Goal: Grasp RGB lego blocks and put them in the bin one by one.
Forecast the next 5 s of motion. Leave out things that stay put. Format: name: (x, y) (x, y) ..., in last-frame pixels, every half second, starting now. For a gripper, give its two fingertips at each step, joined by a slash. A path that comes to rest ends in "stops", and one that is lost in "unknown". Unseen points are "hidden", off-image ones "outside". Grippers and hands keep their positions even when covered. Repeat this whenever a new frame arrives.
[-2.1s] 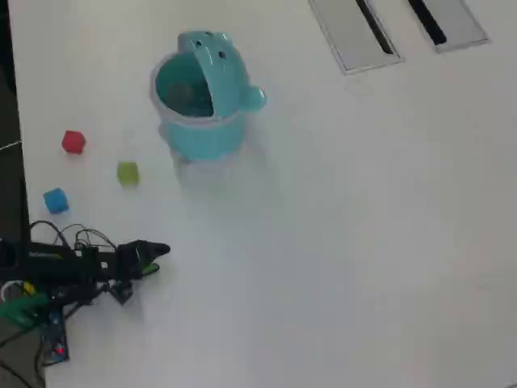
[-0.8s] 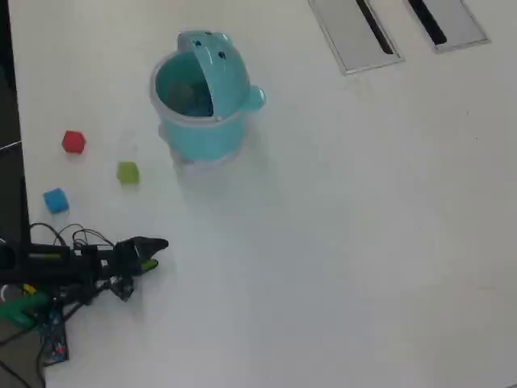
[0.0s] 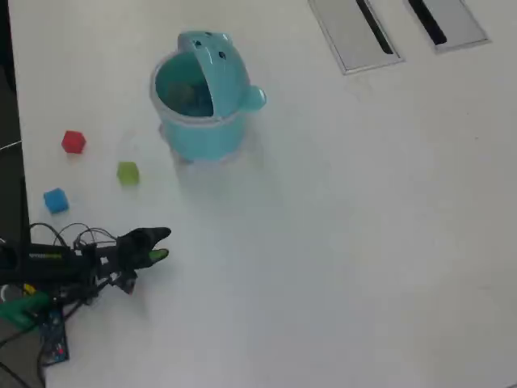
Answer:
gripper: (171, 232)/(168, 247) (168, 219)/(171, 234) (167, 215)/(172, 230) (171, 195)/(179, 210) (147, 146)/(161, 162) (104, 122)/(123, 136) (54, 141)/(76, 143) (52, 146)/(73, 144) (50, 151)/(69, 147) (53, 147)/(71, 143) (55, 143)/(73, 139)

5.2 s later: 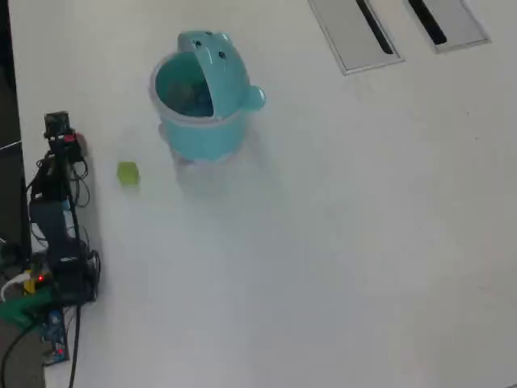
red block: (74, 142) (71, 140) (71, 140) (71, 140) (74, 127) (87, 116) (91, 85) (120, 66) (164, 82) hidden hidden
gripper: (59, 144)/(76, 141) (59, 138)/(76, 135) (63, 140)/(77, 137) (64, 139)/(76, 136) (68, 124)/(80, 122) (82, 109)/(95, 109) (83, 70)/(97, 71) (111, 51)/(124, 53) (163, 52)/(175, 57) (173, 49)/(189, 56) (152, 61)/(169, 67)

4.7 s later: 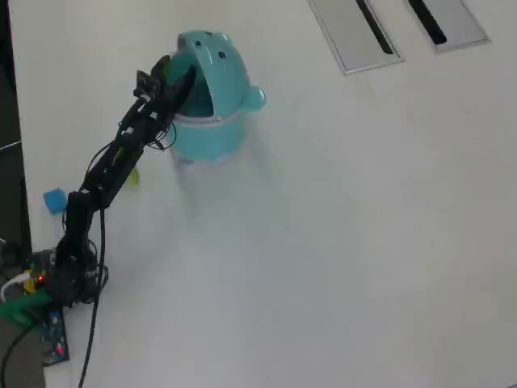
green block: (128, 173) (128, 173) (128, 173) (128, 173) (128, 173) (128, 173) (128, 173) (125, 168) (119, 135) (111, 91) (127, 58)
gripper: (171, 52)/(187, 59) (140, 69)/(157, 75) (118, 112)/(136, 118) (111, 143)/(129, 148) (111, 158)/(129, 162) (117, 162)/(134, 165) (119, 168)/(136, 171) (118, 162)/(130, 165) (113, 134)/(126, 137) (100, 80)/(115, 84) (114, 41)/(129, 46)

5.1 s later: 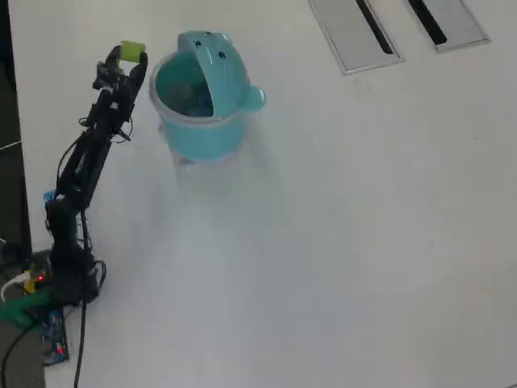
gripper: (120, 42)/(134, 46) (149, 49)/(162, 54) (157, 53)/(172, 60) (111, 80)/(127, 85) (79, 110)/(99, 114) (49, 143)/(70, 143) (40, 179)/(59, 176) (41, 203)/(60, 198) (48, 211)/(66, 206) (46, 208)/(64, 203) (45, 206)/(63, 201)

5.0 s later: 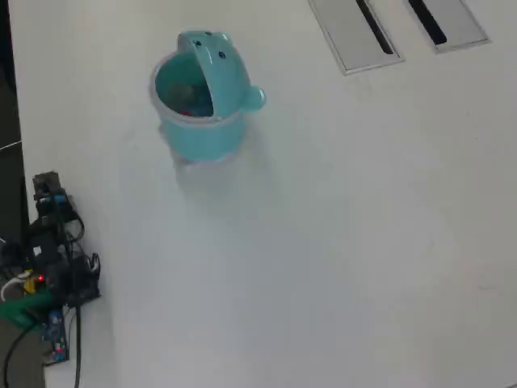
red block: (186, 118) (186, 118) (186, 118) (186, 118) (186, 118) (188, 115) (190, 112) stops
blue block: (57, 199) (54, 193) (72, 162) (102, 110) (132, 59) hidden hidden hidden hidden hidden hidden
gripper: (45, 206)/(63, 201) (45, 199)/(58, 196) (39, 154)/(53, 153) (76, 67)/(92, 70) (122, 45)/(136, 49) (158, 50)/(171, 56) (167, 53)/(182, 60) (159, 61)/(175, 69) (138, 73)/(155, 81) (118, 87)/(136, 96) (107, 107)/(125, 116)

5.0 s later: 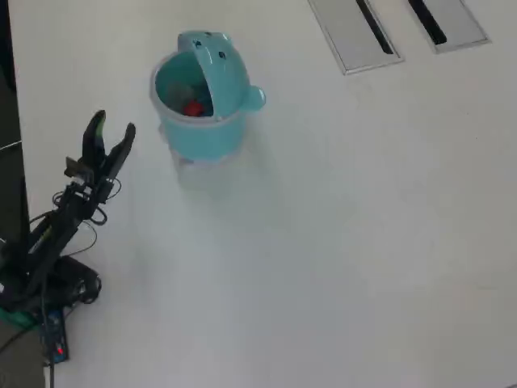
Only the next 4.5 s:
gripper: (107, 107)/(125, 116) (118, 123)/(137, 135) (137, 154)/(154, 168) (139, 174)/(154, 188) (140, 192)/(154, 206) (144, 205)/(158, 220) (158, 217)/(168, 232) (173, 231)/(173, 245) (173, 242)/(168, 256) (169, 250)/(160, 264)

